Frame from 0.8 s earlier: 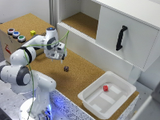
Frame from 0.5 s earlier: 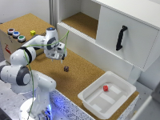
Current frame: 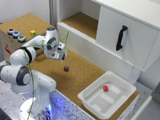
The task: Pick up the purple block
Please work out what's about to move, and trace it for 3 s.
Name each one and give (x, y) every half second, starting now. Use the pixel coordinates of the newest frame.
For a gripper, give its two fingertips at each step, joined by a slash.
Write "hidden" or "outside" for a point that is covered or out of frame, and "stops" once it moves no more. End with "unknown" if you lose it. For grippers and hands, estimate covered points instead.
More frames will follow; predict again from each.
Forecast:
gripper: (61, 59)/(53, 58) (62, 59)/(53, 58) (66, 62)/(57, 61) (69, 65)/(61, 63) (70, 67)/(62, 66) (69, 68)/(64, 67) (69, 67)/(66, 67)

